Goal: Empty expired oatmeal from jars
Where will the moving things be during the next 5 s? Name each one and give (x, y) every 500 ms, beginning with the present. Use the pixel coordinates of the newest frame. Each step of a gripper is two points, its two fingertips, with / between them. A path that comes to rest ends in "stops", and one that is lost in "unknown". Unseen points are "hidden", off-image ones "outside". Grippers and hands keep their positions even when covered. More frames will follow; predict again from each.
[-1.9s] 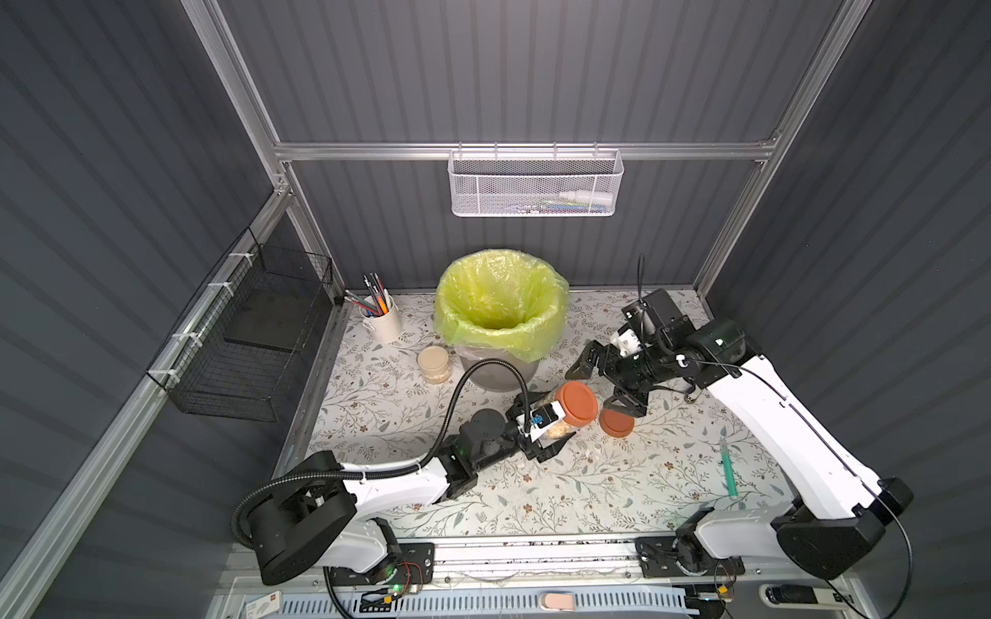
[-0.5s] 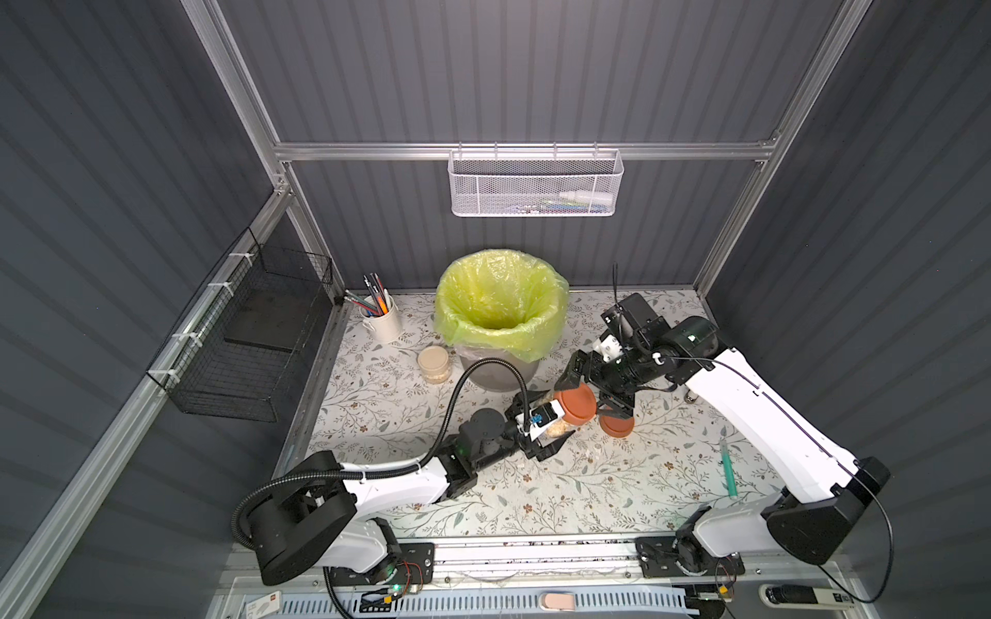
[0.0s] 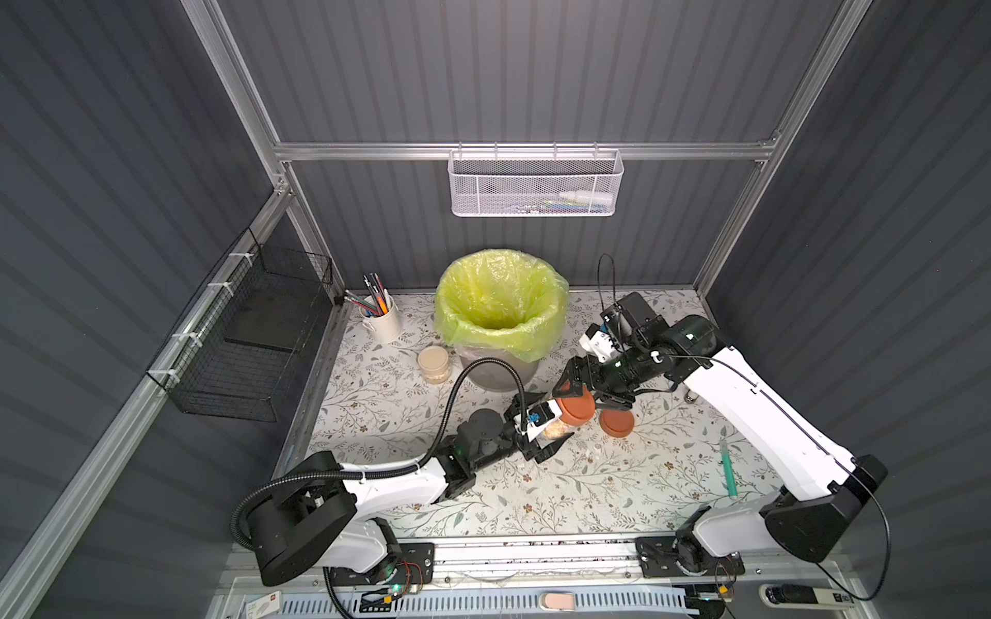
clear oatmeal jar: (565, 416) (564, 416) (563, 416) (561, 416) (555, 415) (545, 412) (530, 417) (524, 423) stops
orange jar lid: (576, 404) (575, 403) (575, 402) (581, 402) (588, 400) (592, 401) (586, 424) (584, 438) (586, 445) stops
robot's left gripper: (552, 396)/(573, 433) (553, 398)/(573, 435) (554, 397)/(575, 435) (555, 399)/(575, 436) (550, 396)/(571, 433) (534, 395)/(557, 430) (517, 402)/(541, 437) (510, 409)/(534, 443) stops
robot's right gripper: (554, 395)/(587, 405) (555, 402)/(582, 396) (560, 408)/(581, 393) (569, 413)/(589, 391) (577, 406)/(597, 382) (578, 406)/(602, 389) (567, 421)/(593, 412) (565, 437)/(592, 431) (571, 445)/(599, 438) stops

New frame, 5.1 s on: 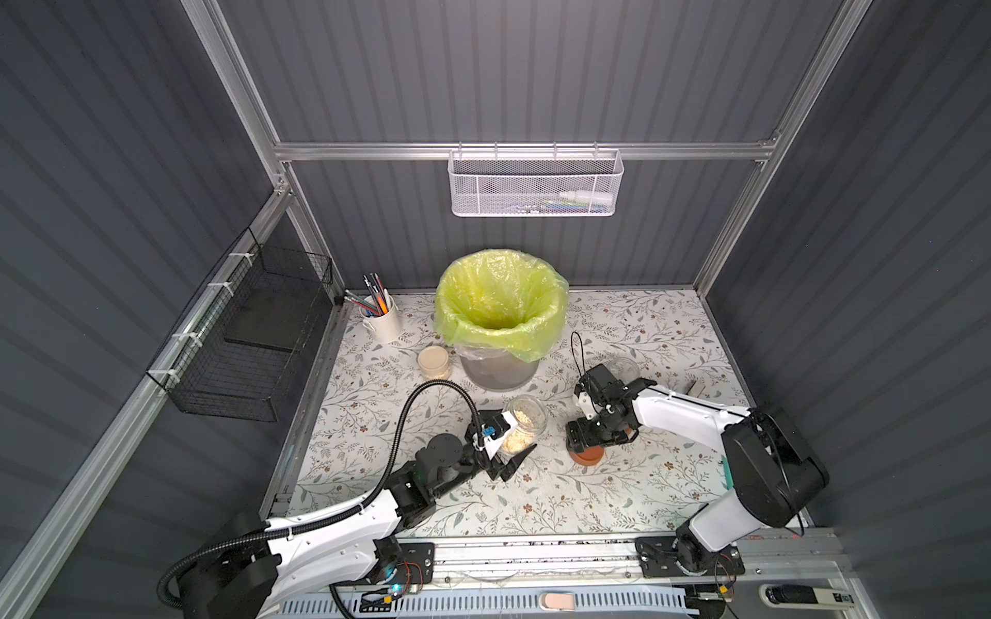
clear oatmeal jar: (522, 426) (522, 426) (522, 426) (526, 416) (529, 392) (531, 368) (523, 330) (512, 305) (502, 289) (500, 280) (499, 279)
robot's left gripper: (509, 411)/(534, 444) (509, 411)/(534, 444) (508, 410)/(533, 443) (514, 403)/(538, 436) (520, 381)/(546, 415) (511, 352)/(539, 386) (506, 317)/(534, 350) (490, 291)/(518, 320) (484, 277)/(511, 304) stops
robot's right gripper: (569, 448)/(600, 442) (564, 445)/(599, 438) (566, 414)/(603, 408) (572, 412)/(608, 408) (578, 410)/(603, 405) (559, 398)/(580, 389) (541, 360)/(567, 350) (537, 326)/(564, 320) (515, 304)/(541, 300) (497, 288)/(522, 285) (489, 280)/(511, 277)

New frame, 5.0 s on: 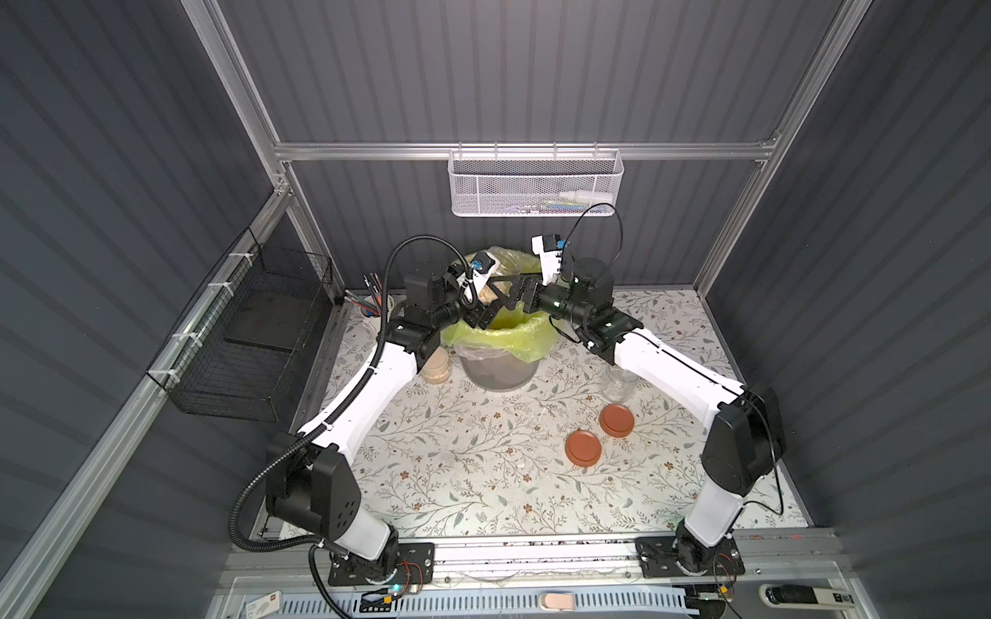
robot's left gripper: (481, 271)/(508, 297) (484, 276)/(510, 302) (483, 276)/(509, 301) (484, 277)/(510, 302) (480, 265)/(511, 295) (472, 264)/(506, 291) (464, 278)/(501, 293) (465, 296)/(499, 297) (464, 301)/(492, 290) (468, 302)/(493, 286) (469, 297)/(492, 279)
robot's right gripper: (489, 280)/(511, 277) (483, 269)/(504, 268) (480, 267)/(500, 266) (481, 267)/(498, 267) (481, 275)/(500, 278) (484, 267)/(501, 276) (491, 257)/(506, 275) (497, 248)/(508, 270) (497, 253)/(503, 280) (497, 255)/(497, 287) (496, 257)/(493, 291)

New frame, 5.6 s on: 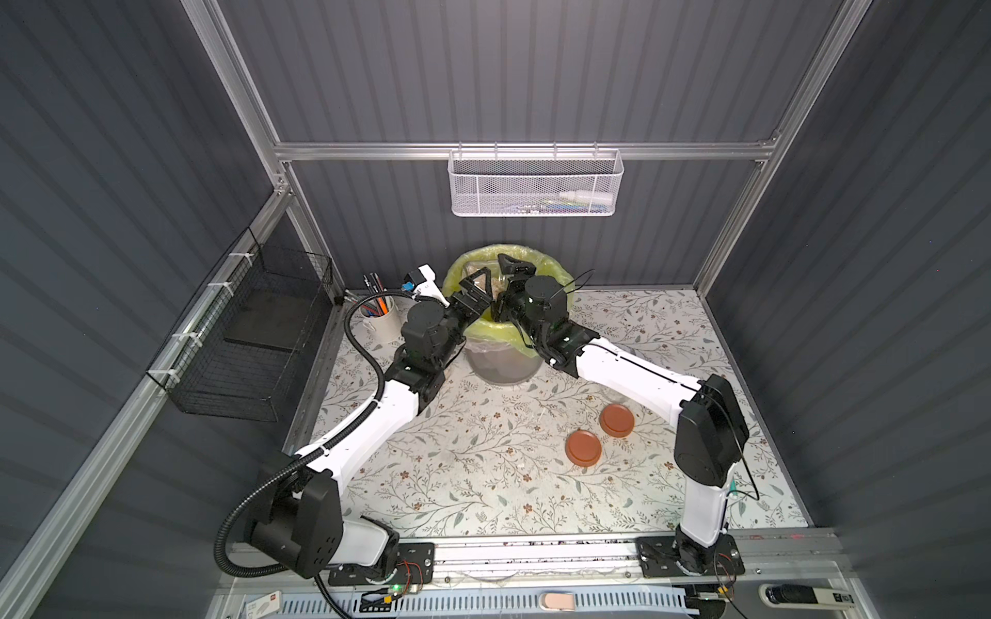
robot's left gripper: (469, 291)/(490, 271) (472, 287)/(492, 265) (474, 281)/(493, 258) (477, 277)/(495, 253) (479, 277)/(494, 250) (482, 275)/(497, 247) stops

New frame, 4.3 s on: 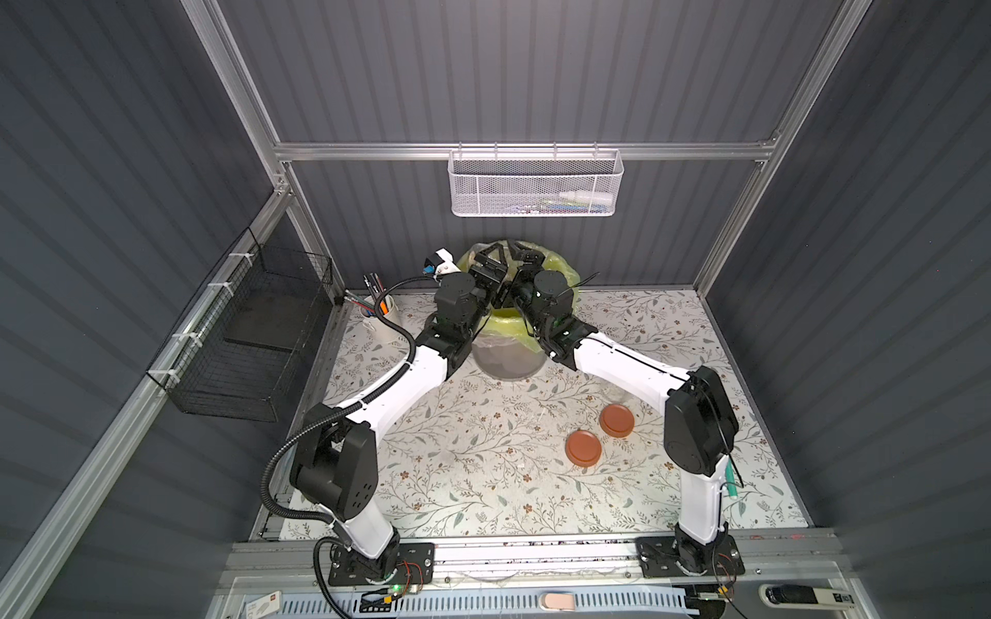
clear oatmeal jar: (489, 263) (489, 263) (489, 261) (488, 259) (486, 261) (487, 263) (488, 262) (487, 258) (496, 265) (504, 272) (511, 279)
robot's left gripper: (485, 270)/(497, 245) (484, 271)/(497, 247) (484, 267)/(497, 242) (483, 262)/(497, 239) (483, 265)/(499, 243) (484, 269)/(505, 249) (485, 267)/(510, 250) (480, 260)/(509, 249) (487, 259)/(519, 259) (492, 257)/(525, 265) (511, 266)/(542, 281)
robot's right gripper: (508, 240)/(492, 275) (507, 245)/(492, 281) (505, 243)/(491, 280) (511, 239)/(497, 279) (527, 239)/(513, 279) (539, 246)/(532, 286) (547, 251)/(548, 290) (575, 268)/(578, 304) (593, 289)/(598, 323) (588, 303)/(598, 334) (582, 307)/(593, 336)

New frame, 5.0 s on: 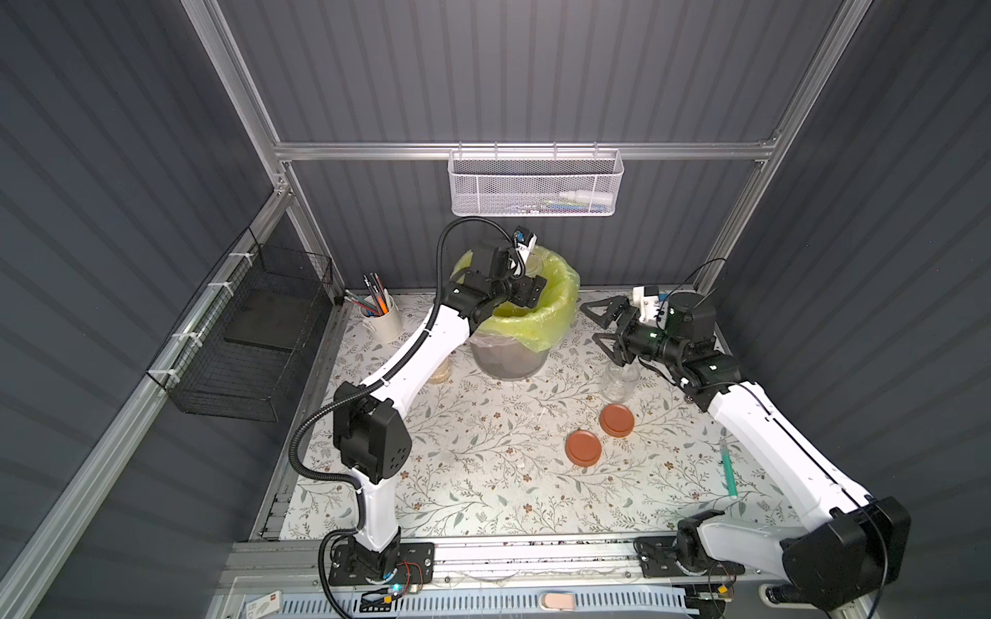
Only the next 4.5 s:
clear oatmeal jar: (511, 279) (502, 281) (501, 282) (495, 274) (497, 276) (494, 277) (491, 279) (486, 277) (492, 268) (487, 260)
robot's left gripper: (511, 266)/(542, 281) (499, 266)/(530, 279) (497, 272)/(528, 287) (493, 261)/(525, 271) (497, 267)/(528, 277) (502, 263)/(533, 276) (490, 265)/(521, 278) (485, 267)/(517, 277) (487, 264)/(518, 256) (485, 263)/(503, 239)
robot's right gripper: (582, 307)/(593, 336) (578, 304)/(588, 332) (575, 302)/(586, 331) (573, 298)/(583, 327) (570, 300)/(581, 328) (566, 301)/(577, 328) (561, 299)/(573, 325) (558, 296)/(569, 322) (557, 288)/(560, 318) (536, 277)/(533, 308)

